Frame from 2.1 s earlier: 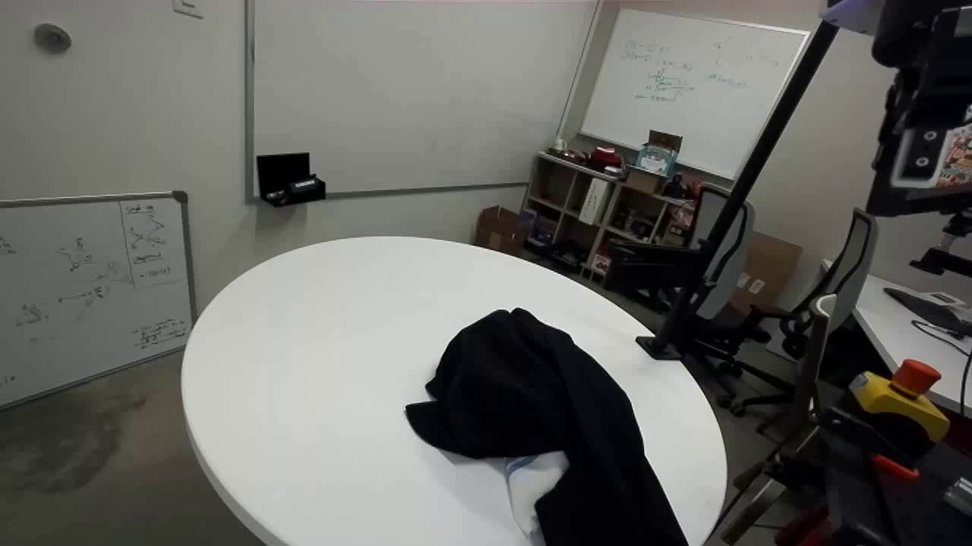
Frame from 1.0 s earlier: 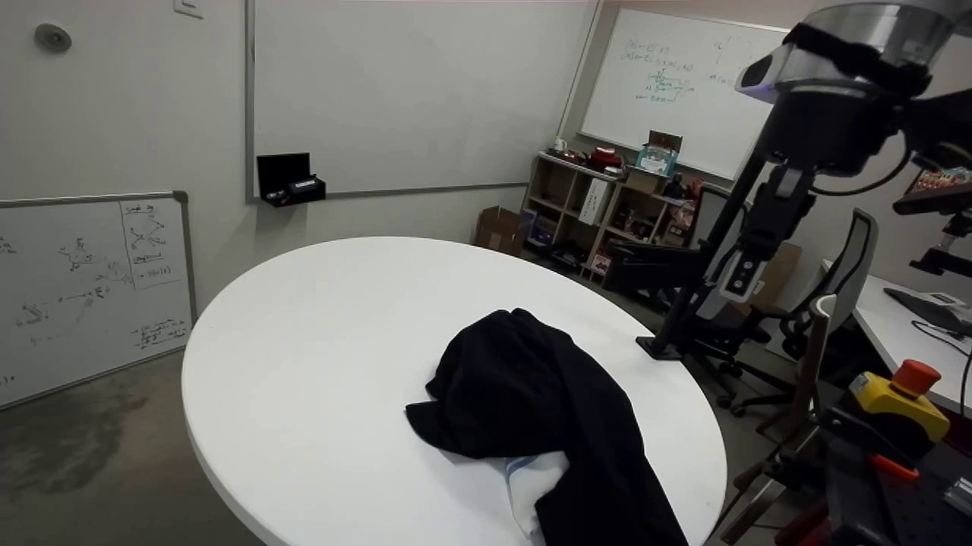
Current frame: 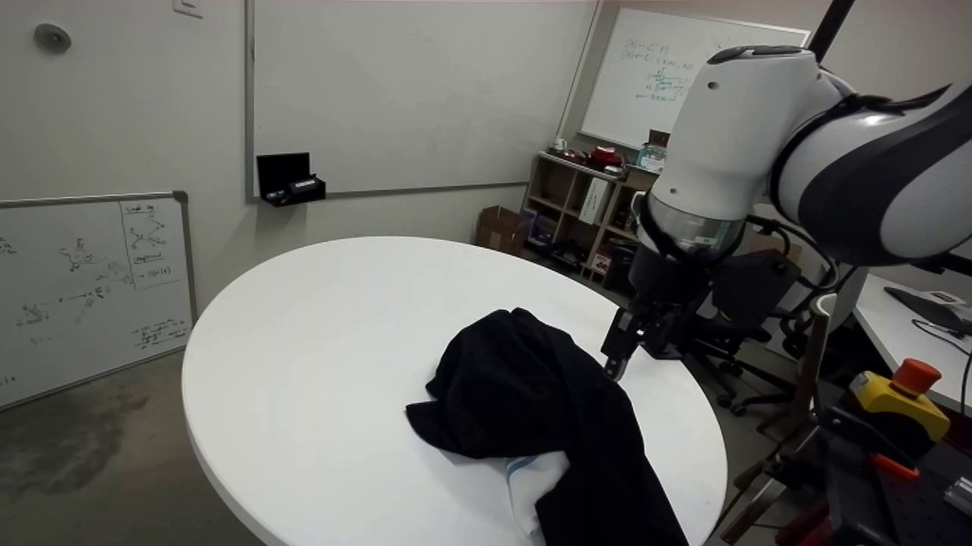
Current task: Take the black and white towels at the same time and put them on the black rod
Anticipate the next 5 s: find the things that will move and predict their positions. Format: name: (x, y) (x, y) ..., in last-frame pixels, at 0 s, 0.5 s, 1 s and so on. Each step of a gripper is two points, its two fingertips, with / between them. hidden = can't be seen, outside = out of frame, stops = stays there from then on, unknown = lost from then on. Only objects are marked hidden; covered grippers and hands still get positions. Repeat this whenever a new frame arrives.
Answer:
black towel: (550, 425) (550, 427) (549, 427) (549, 427) (560, 419) (583, 399) (632, 382) (702, 372) (694, 349) (691, 280) (712, 249)
white towel with blue stripes: (524, 437) (524, 439) (524, 439) (523, 435) (533, 420) (554, 384) (589, 359) (635, 349) (635, 330) (635, 268) (655, 241)
gripper: (643, 346)/(610, 376) (601, 386)/(562, 416) (574, 414)/(556, 427) (566, 419)/(561, 422) (581, 394)/(576, 396) (616, 328)/(611, 330) (675, 275)/(671, 275) (732, 224)/(728, 224) (732, 193)/(728, 192) (741, 133)/(738, 131) (793, 64)/(790, 59)

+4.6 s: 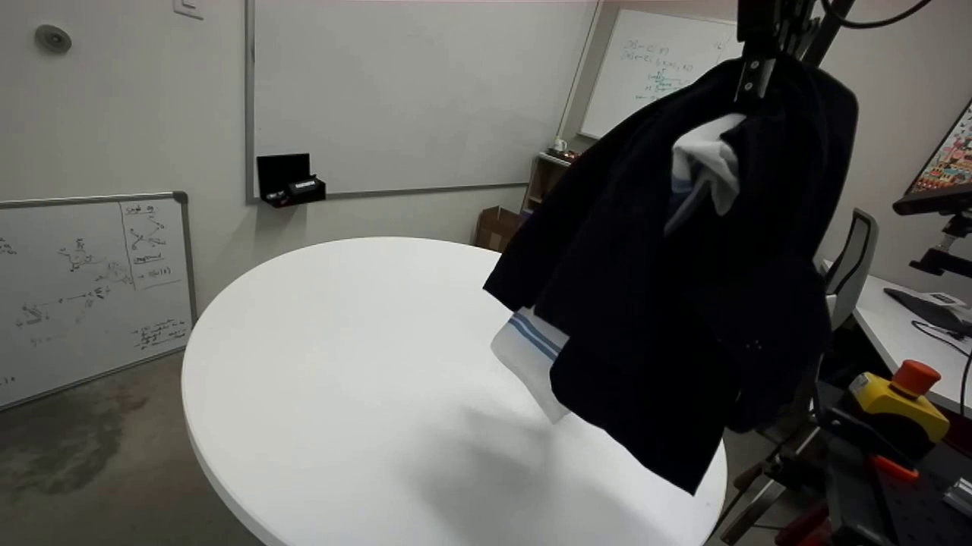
black towel: (691, 265) (718, 245) (744, 224) (801, 257) (816, 243) (795, 220) (755, 220) (735, 229) (716, 239) (692, 243) (665, 246)
white towel with blue stripes: (635, 255) (661, 237) (687, 220) (732, 251) (732, 246) (725, 237) (708, 243) (706, 248) (704, 253) (699, 259) (689, 264)
gripper: (751, 116)/(748, 112) (796, 57)/(793, 52) (814, 77)/(810, 73) (863, 115)/(858, 111) (876, 113)/(870, 109) (856, 99)/(849, 95) (806, 111)/(799, 108) (772, 113)/(765, 111) (751, 137)/(744, 136) (724, 153)/(718, 153) (687, 154)/(681, 153)

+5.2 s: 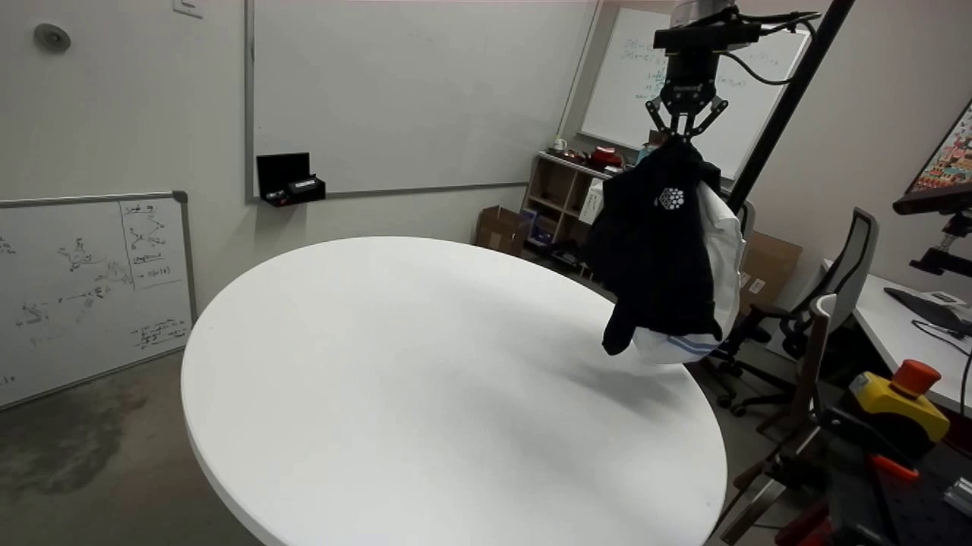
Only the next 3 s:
black towel: (655, 247) (649, 256) (650, 256) (644, 265) (642, 278) stops
white towel with blue stripes: (685, 265) (680, 272) (679, 273) (677, 283) (679, 296) stops
gripper: (680, 162)/(674, 162) (685, 186)/(650, 187) (693, 182)/(644, 185) (696, 152)/(649, 153) (697, 96)/(646, 94) (707, 113)/(646, 111) (720, 124)/(656, 121)

